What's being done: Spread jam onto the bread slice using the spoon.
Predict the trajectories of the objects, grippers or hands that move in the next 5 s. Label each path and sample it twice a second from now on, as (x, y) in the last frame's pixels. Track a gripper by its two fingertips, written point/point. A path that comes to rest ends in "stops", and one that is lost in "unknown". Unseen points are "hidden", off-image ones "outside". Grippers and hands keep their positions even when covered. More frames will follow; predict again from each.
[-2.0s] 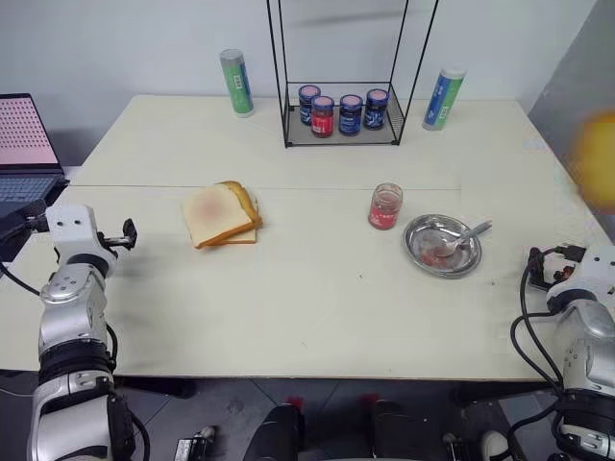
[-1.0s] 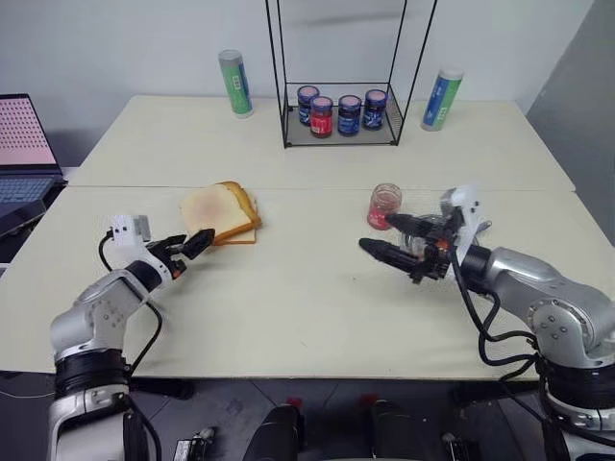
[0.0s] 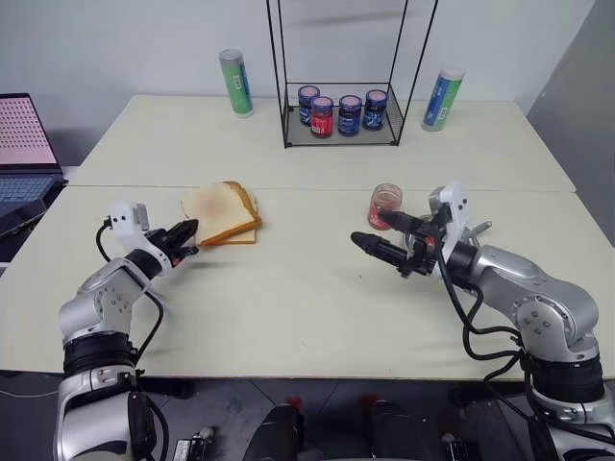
white bread slice: (217, 213) (268, 183) (322, 259) (319, 258) (332, 258) (330, 259) stops
left gripper: (198, 222)/(197, 229) (242, 181)/(238, 188) (301, 265)/(296, 271) (300, 262)/(295, 268) (315, 265)/(310, 271) (332, 246)/(335, 266) (349, 227)/(361, 262) (363, 212)/(381, 257) (362, 210)/(381, 255) (361, 209)/(380, 255) (353, 205)/(372, 249)
right gripper: (351, 236)/(378, 215) (378, 248)/(403, 223) (385, 265)/(412, 243) (388, 260)/(415, 239) (387, 257)/(416, 236) (415, 245)/(433, 228) (443, 232)/(450, 220) (464, 220)/(461, 212) (467, 215)/(464, 204) (469, 221)/(468, 212) (481, 212)/(480, 206)

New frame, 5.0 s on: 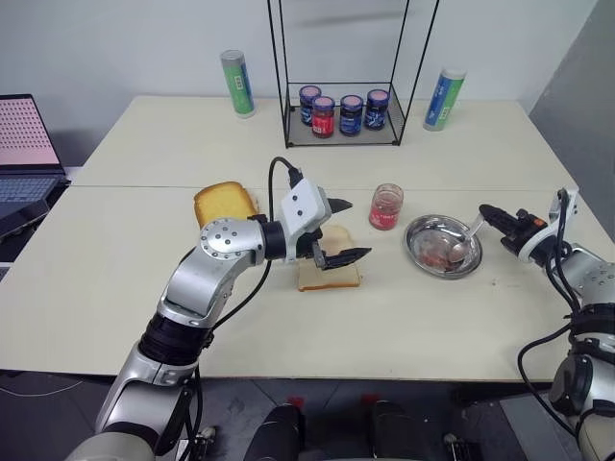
metal spoon: (467, 238) (436, 182) (403, 162) (389, 179) (388, 193) (386, 200) (388, 201) (392, 197) (389, 200) (394, 195) (400, 186)
left gripper: (353, 205)/(372, 249) (326, 197)/(351, 234) (308, 191)/(338, 225) (305, 193)/(335, 226) (305, 193)/(335, 226) (304, 192)/(335, 224) (302, 190)/(334, 222) (301, 188)/(333, 221) (302, 187)/(333, 221) (306, 189)/(336, 223) (308, 190)/(338, 224)
right gripper: (481, 212)/(480, 206) (447, 150)/(447, 141) (409, 126)/(410, 118) (390, 147)/(391, 139) (385, 168)/(386, 161) (383, 181)/(384, 175) (389, 183)/(391, 176) (397, 177)/(399, 170) (392, 181)/(394, 174) (405, 176)/(407, 169) (422, 168)/(424, 160)

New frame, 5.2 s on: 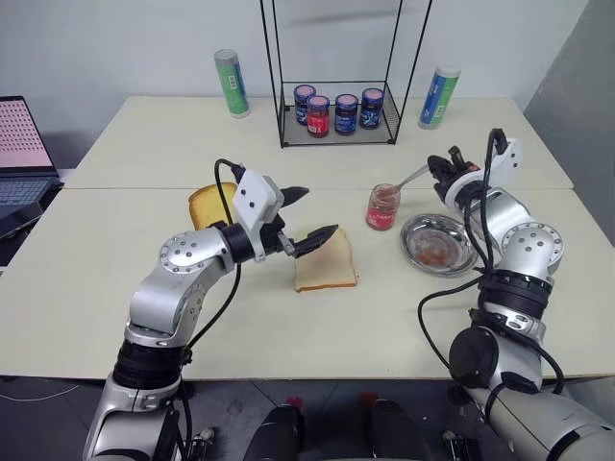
metal spoon: (403, 182) (374, 178) (345, 190) (333, 218) (341, 221) (335, 232) (352, 241) (335, 232) (333, 243) (347, 256) (400, 234)
left gripper: (309, 190)/(338, 225) (286, 217)/(314, 250) (261, 249)/(291, 280) (249, 271)/(280, 301) (254, 268)/(283, 300) (254, 266)/(284, 296) (262, 263)/(290, 294) (263, 262)/(291, 294) (262, 264)/(290, 295) (263, 263)/(291, 295) (295, 242)/(317, 283)
right gripper: (429, 164)/(430, 157) (401, 155)/(402, 147) (364, 162)/(366, 154) (342, 188)/(343, 182) (351, 192)/(352, 185) (352, 206)/(353, 200) (370, 217)/(371, 211) (354, 209)/(356, 202) (353, 221)/(355, 214) (364, 232)/(365, 225) (422, 210)/(424, 203)

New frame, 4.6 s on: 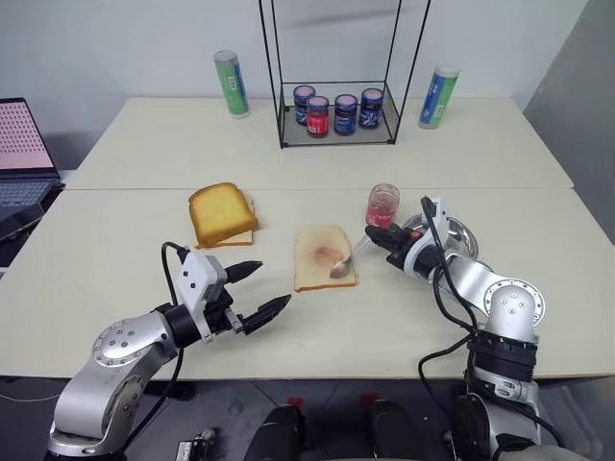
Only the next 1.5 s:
metal spoon: (350, 258) (412, 228) (455, 226) (457, 237)
left gripper: (263, 262)/(291, 295) (303, 238)/(324, 280) (355, 228)/(372, 271) (368, 232)/(384, 275)
right gripper: (366, 233)/(367, 227) (436, 204)/(438, 196) (483, 205)/(485, 198) (484, 223)/(486, 216)

